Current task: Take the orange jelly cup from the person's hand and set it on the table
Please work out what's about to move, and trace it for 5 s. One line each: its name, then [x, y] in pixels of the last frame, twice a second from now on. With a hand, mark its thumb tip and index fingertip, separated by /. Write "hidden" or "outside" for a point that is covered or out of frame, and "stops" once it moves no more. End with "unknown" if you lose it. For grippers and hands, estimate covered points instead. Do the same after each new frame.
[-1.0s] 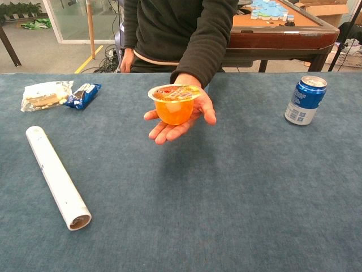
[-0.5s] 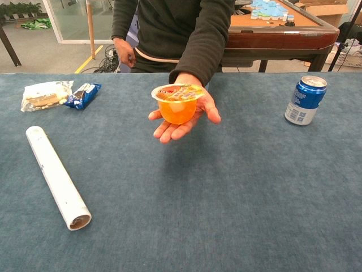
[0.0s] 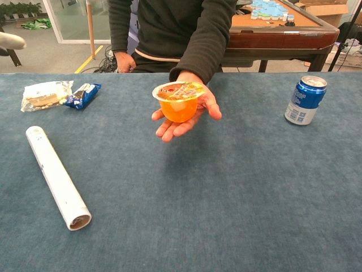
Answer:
orange jelly cup: [179, 101] [178, 100] [177, 99] [177, 98] [178, 96] [178, 96] [157, 77] [98, 77] [83, 105] [91, 121] [91, 126]
white robot hand: [0, 102]/[25, 44] [70, 102]/[114, 36] [130, 104]/[178, 46] [163, 108]/[209, 62] [171, 113]/[207, 87] [175, 114]/[200, 92] [154, 94]/[178, 72] [95, 94]/[117, 71] [79, 122]/[102, 101] [86, 136]/[109, 112] [79, 130]/[113, 94]
human hand on the right: [218, 117]/[176, 134] [215, 114]/[175, 132] [212, 113]/[174, 132] [211, 113]/[172, 130] [211, 114]/[172, 126] [212, 114]/[174, 127] [212, 111]/[173, 119] [213, 115]/[176, 123] [212, 118]/[177, 125] [212, 116]/[177, 123] [211, 114]/[176, 122]

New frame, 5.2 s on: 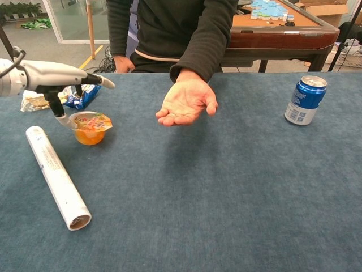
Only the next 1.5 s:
orange jelly cup: [90, 128] [84, 129] stops
white robot hand: [77, 128]/[114, 86] [48, 100]/[80, 52] outside outside

